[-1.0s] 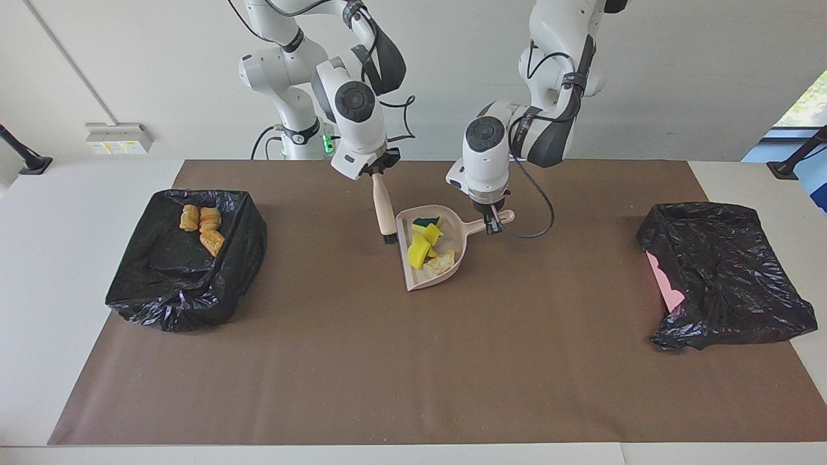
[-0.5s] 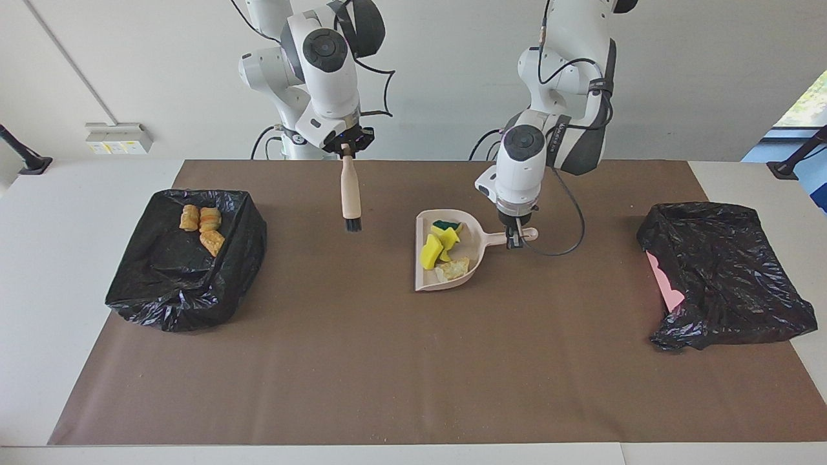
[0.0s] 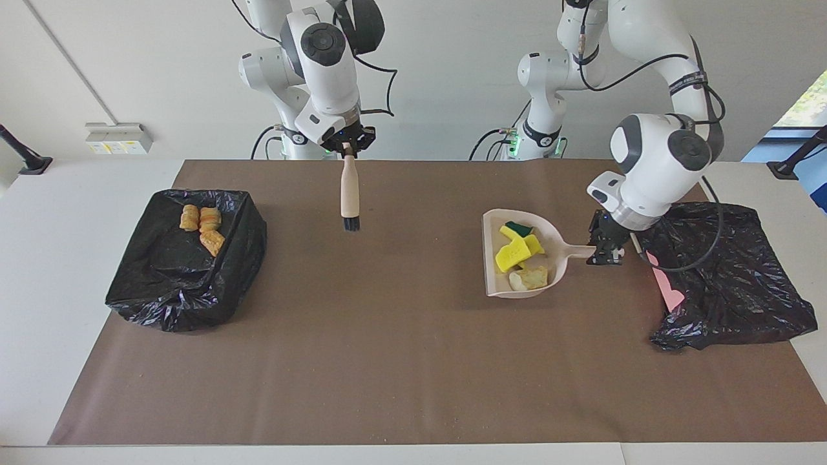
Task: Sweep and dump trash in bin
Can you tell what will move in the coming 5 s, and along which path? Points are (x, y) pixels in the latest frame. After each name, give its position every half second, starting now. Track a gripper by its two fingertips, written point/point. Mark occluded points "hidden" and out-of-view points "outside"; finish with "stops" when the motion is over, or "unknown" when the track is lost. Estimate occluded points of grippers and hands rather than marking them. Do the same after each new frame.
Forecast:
pink dustpan: (530, 253) (620, 241) (711, 228) (775, 227) (798, 229) (806, 227) (813, 233) (796, 242) (735, 275) (646, 306) (546, 323)
beige hand brush with black bristles: (350, 187) (385, 189) (414, 194) stops
yellow and green sponge piece: (516, 231) (600, 219) (683, 206) (741, 206) (754, 208) (741, 213) (712, 225) stops
yellow and green sponge piece: (510, 254) (616, 240) (712, 224) (771, 223) (760, 233) (714, 246) (706, 248) (706, 248) hidden (706, 248) (706, 248)
yellow sponge scrap: (529, 247) (625, 235) (717, 219) (777, 215) (786, 217) (770, 221) (738, 231) stops
pale bread-like chunk: (529, 278) (632, 267) (734, 249) (801, 242) (809, 243) (792, 247) (732, 283) (735, 296) hidden (735, 296) (735, 296)
robot's left gripper: (589, 252)/(592, 263) (683, 232)/(689, 243) (774, 201)/(784, 211) outside outside outside outside outside (793, 214)/(810, 222) (655, 241)/(670, 246) (543, 262)/(557, 265)
robot's right gripper: (345, 156)/(355, 155) (388, 159)/(397, 158) (413, 170)/(421, 170) (412, 174)/(420, 174) (410, 176)/(428, 175) (388, 198)/(423, 198) (326, 220)/(365, 224) (273, 184)/(318, 190) (233, 156)/(278, 163) (160, 145)/(206, 149) (181, 150)/(223, 156)

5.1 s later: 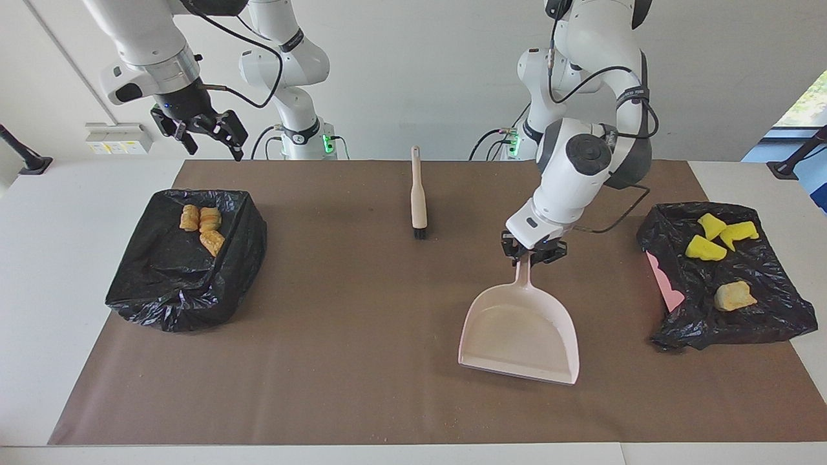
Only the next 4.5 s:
pink dustpan: (519, 327) (461, 327) (427, 337) (435, 337) stops
robot's left gripper: (517, 264)/(530, 266) (456, 266)/(468, 268) (425, 278)/(437, 279) (428, 280)/(440, 281) (419, 276)/(447, 278) (495, 241)/(535, 247) (603, 165)/(646, 168) (625, 132)/(670, 136) (628, 127)/(674, 130) (631, 128)/(677, 131)
robot's right gripper: (195, 152)/(237, 158) (194, 157)/(238, 160) (178, 150)/(225, 153) stops

